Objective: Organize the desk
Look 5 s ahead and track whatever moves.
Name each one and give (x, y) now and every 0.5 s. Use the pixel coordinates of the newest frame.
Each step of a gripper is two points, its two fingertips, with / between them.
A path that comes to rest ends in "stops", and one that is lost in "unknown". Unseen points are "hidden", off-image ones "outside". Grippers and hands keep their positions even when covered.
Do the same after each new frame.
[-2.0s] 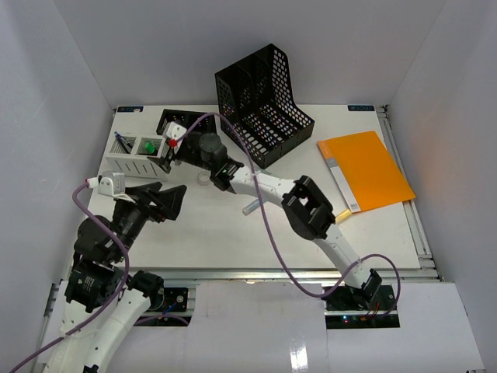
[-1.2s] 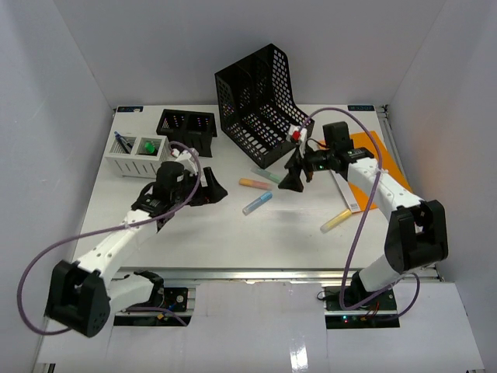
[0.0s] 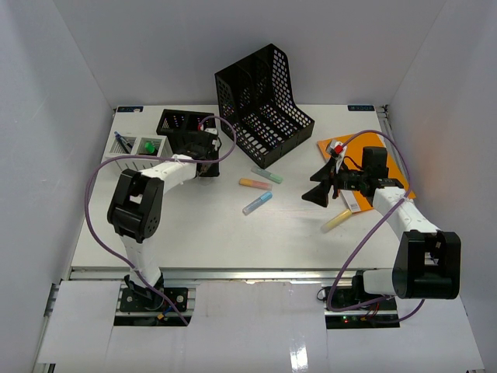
clear tape roll: (204, 177) (204, 177) hidden (171, 111) (177, 120) hidden hidden hidden hidden hidden hidden
blue highlighter: (257, 203) (257, 203) (257, 203) (257, 203) (257, 203) (257, 203) (257, 203) (257, 203) (257, 203) (254, 198) (244, 183)
robot's left gripper: (208, 172)/(215, 173) (210, 178)/(212, 178) (208, 150)/(208, 150) (172, 102)/(172, 102) (176, 114)/(182, 111) (179, 119)/(187, 115) (238, 174)/(252, 177) (253, 193)/(267, 202) (256, 193)/(268, 203) (258, 196)/(265, 201) (257, 198)/(262, 202)

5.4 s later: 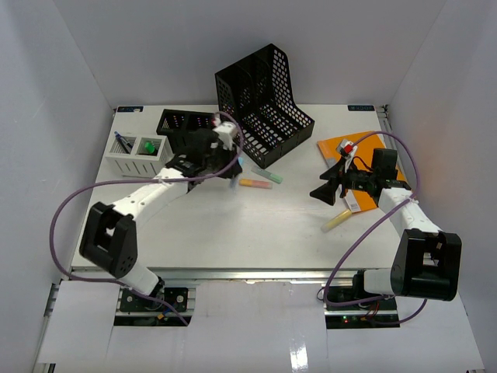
blue highlighter: (236, 172) (193, 118) (195, 114) (198, 130) (201, 129) (203, 127) (203, 127) (203, 127) (203, 127) hidden hidden
yellow highlighter: (336, 221) (336, 221) (336, 221) (336, 221) (336, 221) (336, 221) (329, 217) hidden (194, 108) (193, 115) hidden
robot's left gripper: (235, 168)/(240, 169) (188, 109)/(193, 107) (189, 100)/(194, 99) (183, 107)/(199, 105) (183, 113)/(202, 118) (194, 178)/(209, 183) (184, 180)/(202, 181) (177, 180)/(196, 179) (169, 177)/(189, 175) (168, 177)/(188, 175) (180, 176)/(197, 176)
robot's right gripper: (310, 193)/(319, 177) (310, 192)/(320, 177) (312, 192)/(322, 176) (314, 200)/(322, 182) (330, 227)/(327, 202) (340, 231)/(329, 211) (330, 223)/(327, 218) (278, 186)/(276, 180) (200, 127)/(202, 120) (187, 117)/(190, 111) (181, 127)/(196, 106)

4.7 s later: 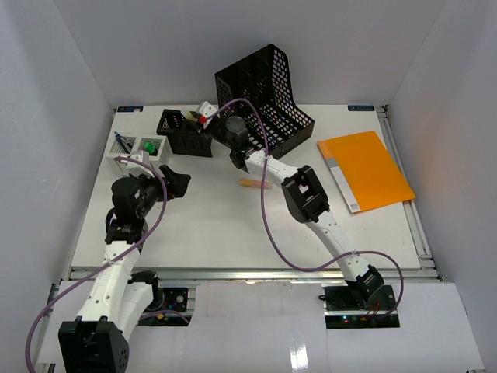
orange highlighter: (256, 183) (256, 183) (256, 183) (256, 183) (256, 181) (256, 181) (254, 183) (251, 190) (239, 192) (219, 155) (196, 112)
robot's left gripper: (169, 177)/(189, 175) (191, 180)/(205, 179) (227, 182)/(242, 172) (238, 188)/(255, 174) (237, 192)/(252, 179) (241, 182)/(255, 169) (238, 183)/(249, 175) (237, 183)/(242, 180) (229, 182)/(233, 180) (207, 143)/(213, 141) (180, 91)/(185, 88)
robot's right gripper: (186, 119)/(190, 113) (184, 128)/(197, 108) (273, 107)/(287, 83) (303, 196)/(314, 182) (306, 190)/(318, 175) stops

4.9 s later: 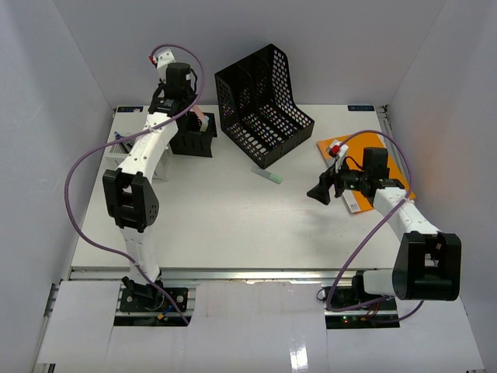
orange highlighter: (196, 110) (196, 120) hidden hidden (193, 120) stops
green highlighter: (267, 175) (267, 175) (267, 175) (267, 175) (267, 175) (267, 175) (267, 176) (256, 187) (245, 189) (244, 186) (244, 182)
robot's left gripper: (182, 94)/(187, 92) (179, 100)/(184, 98) (181, 114)/(195, 111) (187, 113)/(211, 114) (189, 159)/(210, 161) (193, 187)/(208, 181) (201, 197)/(211, 185) (223, 196)/(233, 182) (239, 178)/(244, 172) (238, 177)/(242, 171) (237, 173)/(239, 172)
robot's right gripper: (307, 193)/(319, 178) (307, 194)/(319, 179) (308, 194)/(319, 179) (303, 199)/(313, 183) (271, 183)/(281, 166) (273, 186)/(280, 176) (275, 188)/(278, 184) (264, 196)/(266, 192) (251, 196)/(253, 191) (250, 193)/(252, 188) (250, 190)/(252, 186)

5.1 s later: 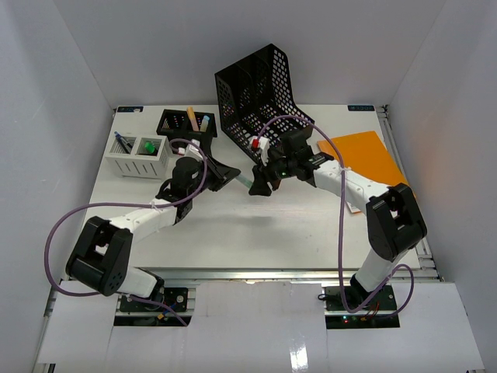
green highlighter: (244, 181) (203, 141) (191, 120) (190, 121) hidden hidden (192, 122) stops
orange folder: (366, 171) (366, 171) (366, 171) (366, 171) (366, 171) (366, 171) (366, 171) (367, 170) (367, 171) (355, 180) (348, 185)
robot's left gripper: (237, 172)/(239, 171) (198, 133)/(201, 132) (183, 104)/(187, 104) (187, 109)/(190, 109) (183, 115)/(203, 114) (184, 118)/(208, 118) (212, 192)/(222, 186) (231, 198)/(239, 190) (264, 187)/(272, 177) (296, 180)/(305, 169) (307, 176)/(316, 165)
robot's right gripper: (248, 193)/(253, 184) (282, 196)/(288, 175) (291, 202)/(295, 179) (293, 201)/(297, 180) (297, 199)/(302, 178) (317, 188)/(335, 175) (332, 187)/(350, 178) (341, 181)/(344, 179) (343, 181)/(344, 180) (335, 191)/(336, 190) (330, 196)/(330, 196)

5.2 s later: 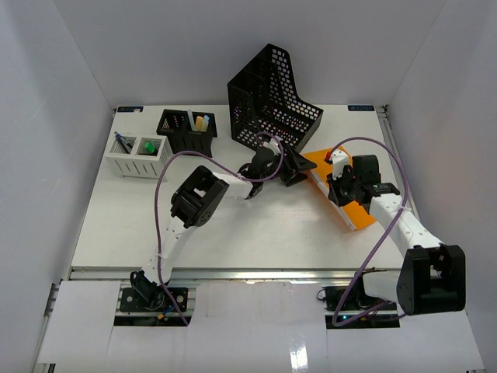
orange folder: (347, 186) (340, 190) (335, 185) (330, 178) (325, 173) (325, 171) (325, 169) (330, 166) (339, 139) (304, 103) (278, 74)
robot's left gripper: (307, 176)/(316, 165) (305, 178)/(308, 174) (300, 177)/(301, 176) (301, 165)/(302, 165) (302, 159)/(302, 158) (302, 155)/(303, 154) (301, 155)/(302, 154) (299, 141)/(308, 130) (270, 110)/(283, 105) (224, 148)/(241, 150) (200, 171)/(218, 173)
robot's right gripper: (329, 197)/(330, 197) (325, 205)/(326, 205) (316, 210)/(327, 196) (294, 201)/(311, 180) (303, 183)/(319, 165) (309, 179)/(316, 170) (313, 175)/(316, 172) (325, 167)/(328, 165) (342, 138)/(346, 136) (312, 92)/(315, 90) (292, 75)/(295, 73)

